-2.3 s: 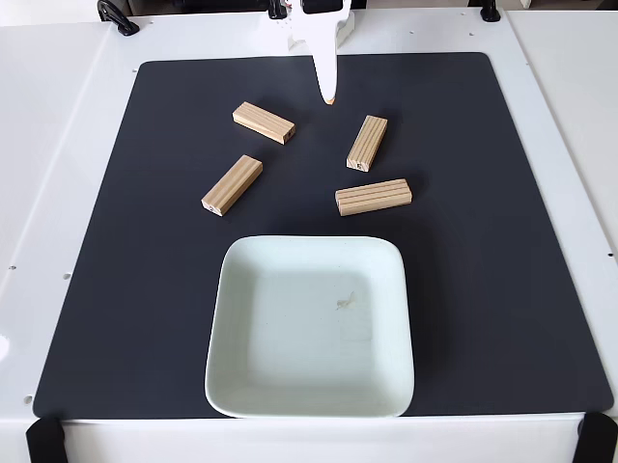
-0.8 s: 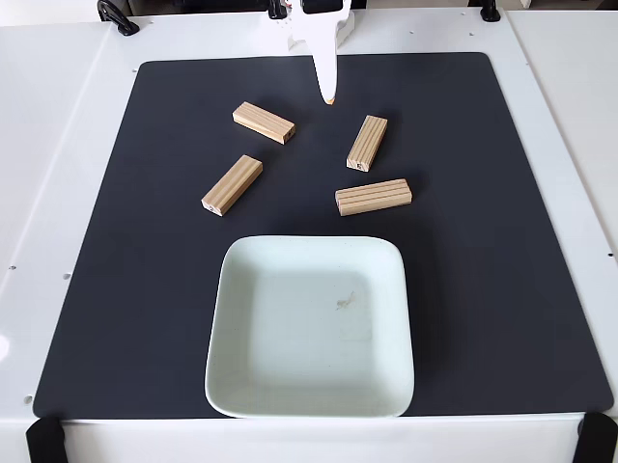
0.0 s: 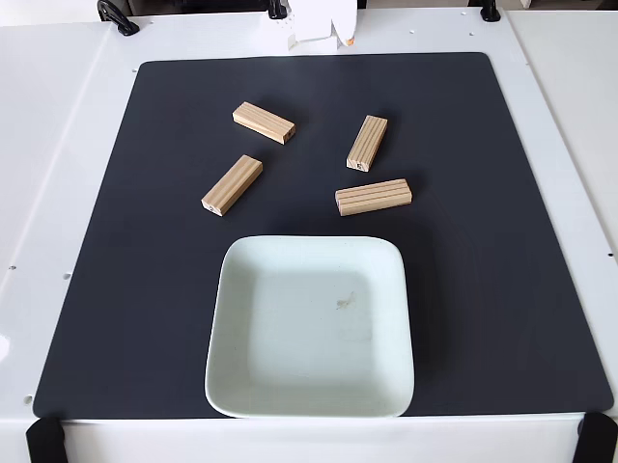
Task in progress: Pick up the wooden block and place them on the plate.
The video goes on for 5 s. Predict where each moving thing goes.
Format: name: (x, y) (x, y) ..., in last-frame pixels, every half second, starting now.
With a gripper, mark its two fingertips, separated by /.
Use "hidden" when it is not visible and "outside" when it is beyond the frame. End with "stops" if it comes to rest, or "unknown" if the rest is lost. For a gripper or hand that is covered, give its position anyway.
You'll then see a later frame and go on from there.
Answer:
wooden block: (374, 197) (374, 197) (374, 197) (374, 197) (374, 197) (374, 197) (374, 197) (374, 197) (375, 176) (378, 142) (380, 108)
gripper: (346, 51)/(346, 51) (356, 37)/(356, 37) (364, 130)/(364, 130) (374, 142)/(381, 157) (362, 167)/(375, 192) (361, 173)/(374, 199) (360, 185)/(373, 212) (362, 189)/(375, 216) (363, 193)/(372, 211) (363, 195)/(368, 205) (364, 120)/(370, 126)

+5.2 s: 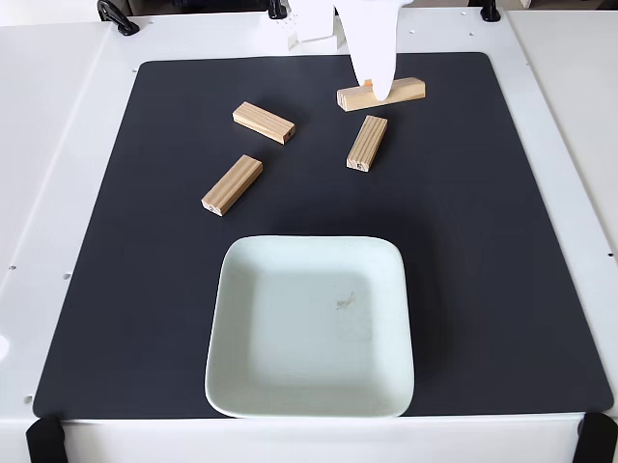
wooden block: (381, 95) (316, 228) (306, 310) (305, 335) (304, 361) (304, 367) stops
gripper: (367, 99)/(373, 102) (309, 221)/(309, 225) (301, 312)/(299, 320) (301, 319)/(299, 326) (301, 318)/(292, 354) (303, 233)/(303, 234) (299, 128)/(299, 128) (259, 110)/(259, 110) (220, 162)/(220, 162) (228, 109)/(227, 109) (221, 91)/(220, 91)

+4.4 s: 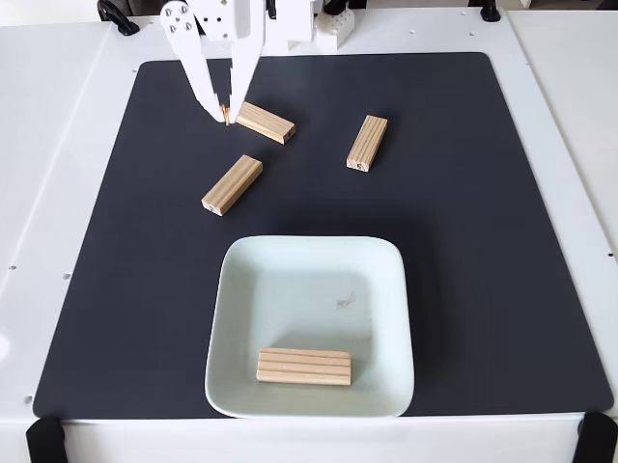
wooden block: (232, 185) (232, 185) (232, 185) (232, 185) (232, 185) (232, 185) (238, 167) (249, 137) (277, 183) (272, 284) (277, 337)
gripper: (228, 125)/(228, 125) (226, 94)/(226, 94) (188, 78)/(188, 78) (193, 146)/(199, 150) (213, 168)/(246, 189) (227, 188)/(263, 208) (231, 189)/(242, 195) (227, 165)/(236, 171) (279, 186)/(282, 186) (274, 309)/(271, 313) (304, 339)/(301, 343)

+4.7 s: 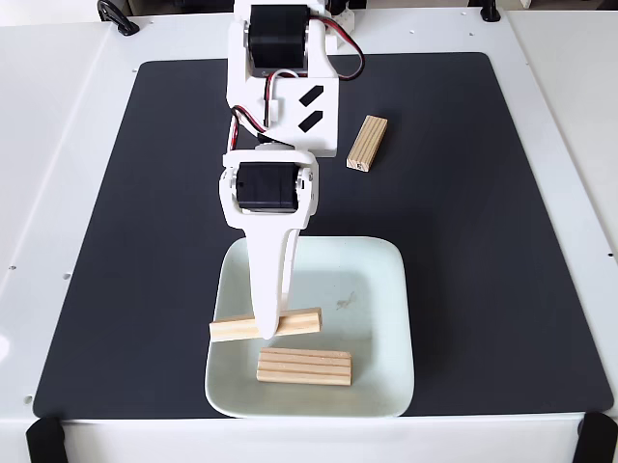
wooden block: (266, 325) (285, 345) (304, 366) (320, 382) stops
gripper: (274, 333)/(269, 337) (318, 336)/(316, 341) (327, 333)/(323, 347) (325, 292)/(318, 312) (314, 162)/(314, 162) (343, 107)/(343, 107) (359, 101)/(359, 101) (356, 117)/(379, 123) (344, 120)/(399, 132) (345, 140)/(399, 152) (345, 140)/(399, 153)

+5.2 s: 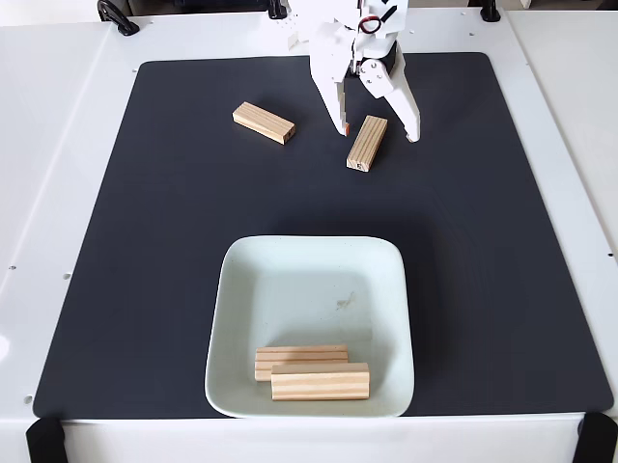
wooden block: (367, 144) (367, 144) (357, 146) (376, 118) (339, 177) (279, 282) (312, 294) (317, 294) (322, 294) (323, 289) (320, 282)
gripper: (349, 139)/(403, 151) (348, 142)/(388, 151) (347, 152)/(359, 155) (371, 125)/(384, 126) (341, 183)/(345, 186) (293, 282)/(291, 290) (322, 295)/(322, 303) (342, 294)/(342, 302) (335, 295)/(335, 303) (336, 296)/(336, 324) (319, 254)/(315, 280)

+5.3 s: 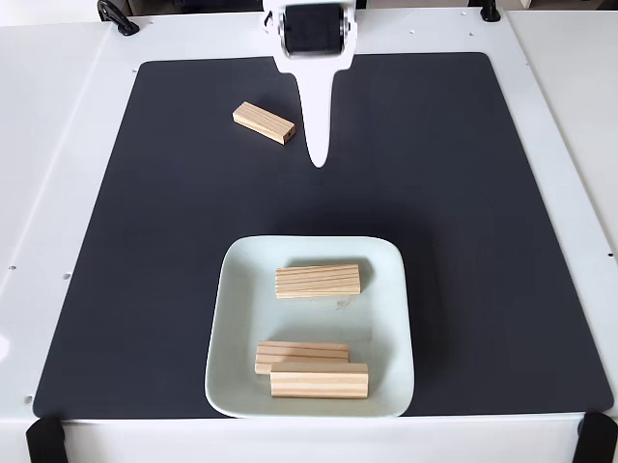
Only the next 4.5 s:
gripper: (317, 164)/(317, 165) (281, 107)/(281, 107) (260, 93)/(260, 93) (265, 88)/(265, 89) (268, 100)/(241, 121) (271, 110)/(242, 136) (274, 112)/(246, 140) (276, 118)/(248, 146) (277, 116)/(251, 144) (277, 117)/(263, 133)

